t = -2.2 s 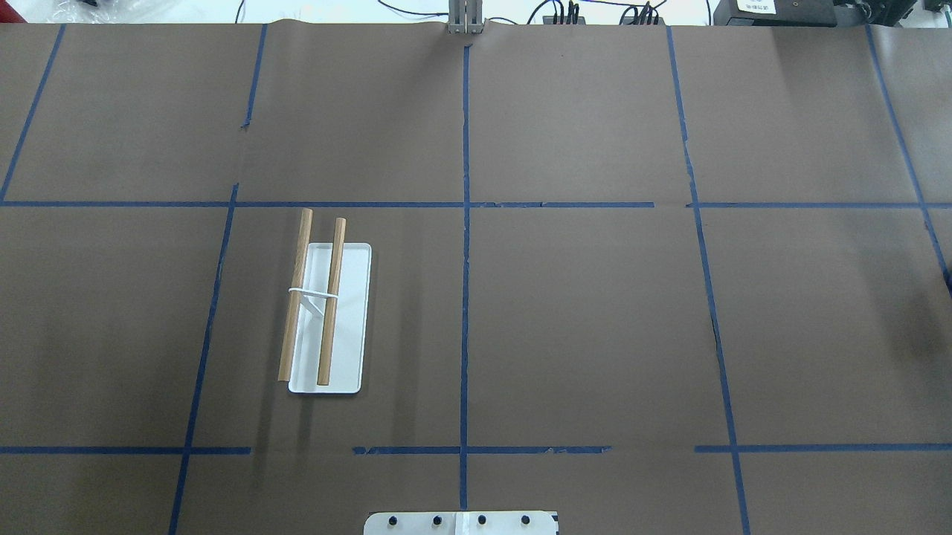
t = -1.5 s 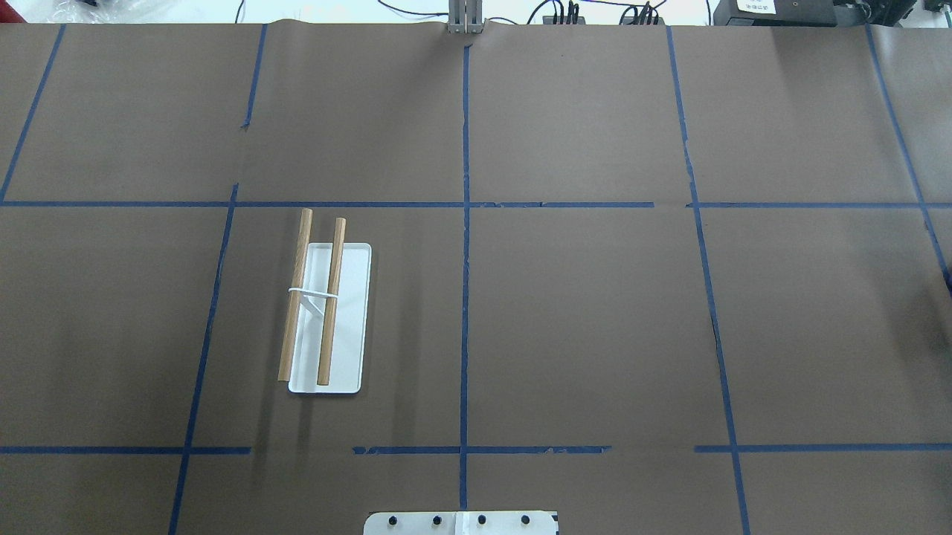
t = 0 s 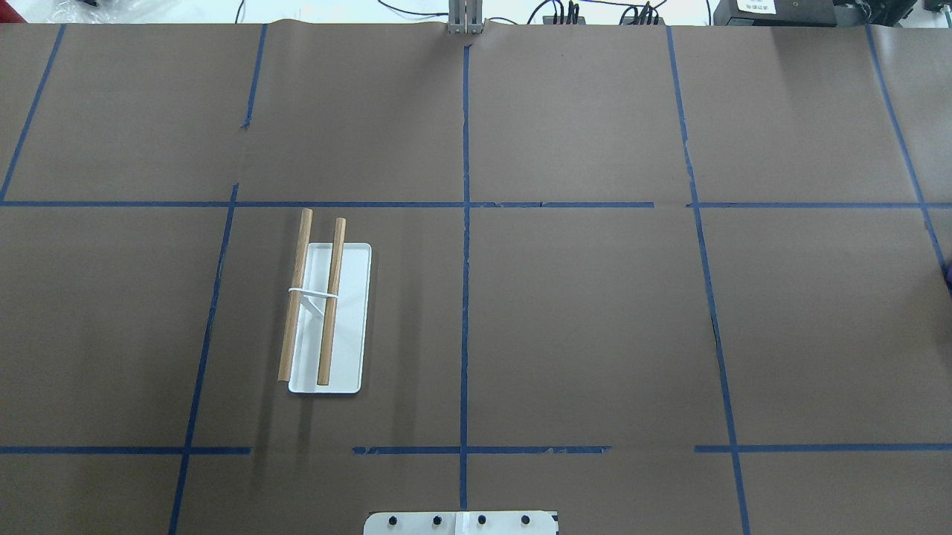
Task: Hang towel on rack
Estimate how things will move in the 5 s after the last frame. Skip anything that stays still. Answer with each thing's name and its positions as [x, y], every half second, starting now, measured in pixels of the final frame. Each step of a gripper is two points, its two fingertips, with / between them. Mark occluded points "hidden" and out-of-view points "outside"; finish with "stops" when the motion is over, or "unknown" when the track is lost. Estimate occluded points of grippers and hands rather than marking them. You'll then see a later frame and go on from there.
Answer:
purple towel: [950, 275] [949, 271] [949, 200] [949, 123] [798, 58] [610, 104] [499, 173] [420, 236] [411, 233] stops
robot's left gripper: outside outside outside outside outside outside/[27, 67] [149, 93]/[185, 68] [300, 120]/[328, 71] [387, 159]/[413, 99] [404, 186]/[433, 130] [411, 197]/[439, 143]
robot's right gripper: outside outside outside outside [809, 87]/[816, 84] [616, 133]/[624, 129] [491, 241]/[499, 235] [446, 265]/[454, 259] [439, 263]/[447, 257] stops

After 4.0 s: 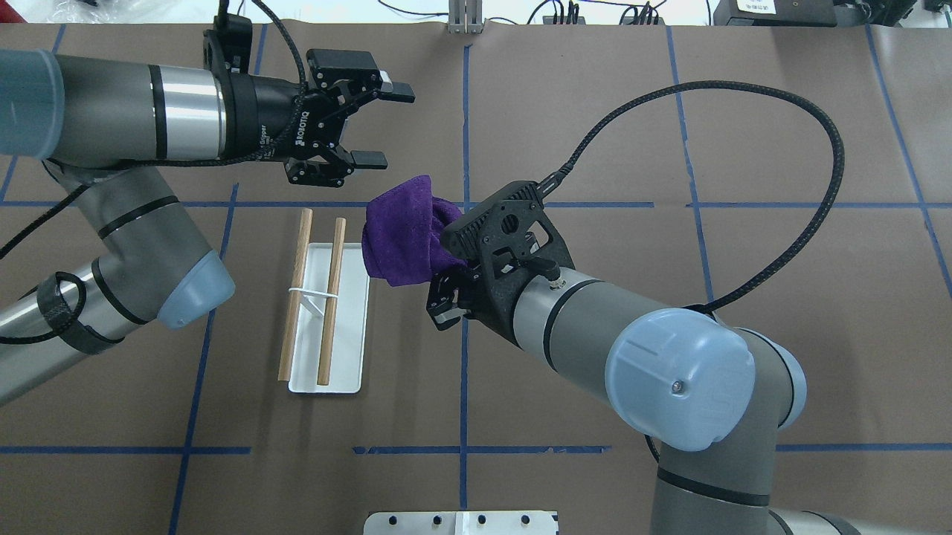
purple towel: [411, 233] [411, 233] [411, 233] [411, 227] [412, 226] [412, 229] [414, 231] [425, 235] [424, 255] [425, 223] [359, 265]
robot's left gripper: [386, 158]/[412, 98] [404, 186]/[432, 129] [411, 197]/[439, 143] [424, 188]/[442, 156] [426, 193]/[442, 167] [437, 185]/[437, 184] [437, 187]/[437, 186] [437, 185]/[437, 184] [436, 170]/[437, 169] [429, 168]/[430, 167] [355, 199]/[356, 197]
robot's right gripper: [439, 263]/[447, 257] [438, 263]/[446, 257] [438, 262]/[447, 256] [439, 258]/[448, 251] [440, 256]/[449, 249] [441, 256]/[449, 250] [434, 261]/[462, 241] [437, 276]/[500, 231] [535, 223]/[598, 183] [702, 137]/[764, 114] [847, 121]/[906, 97]

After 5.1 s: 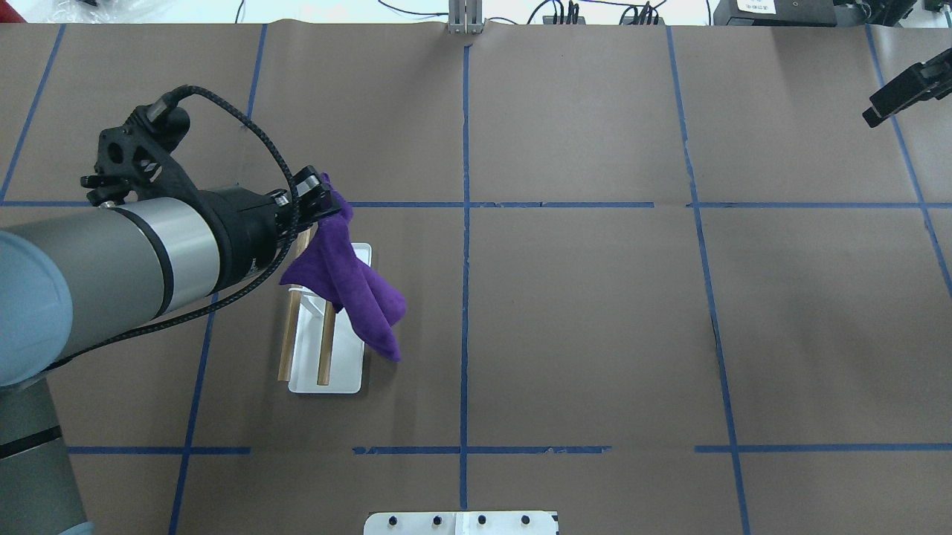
purple towel: [345, 275] [318, 282] [306, 285] [321, 290] stops
robot's left gripper: [334, 203]/[335, 202] [239, 218]/[241, 217] [184, 230]/[186, 230] [174, 244]/[203, 233] [147, 230]/[214, 221] [68, 161]/[142, 173] outside/[30, 145] outside outside outside outside
robot's right gripper: [862, 123]/[921, 97] [885, 131]/[943, 106] [886, 134]/[944, 111] [886, 137]/[944, 115] [896, 152]/outside [923, 156]/outside [951, 155]/outside outside outside outside outside

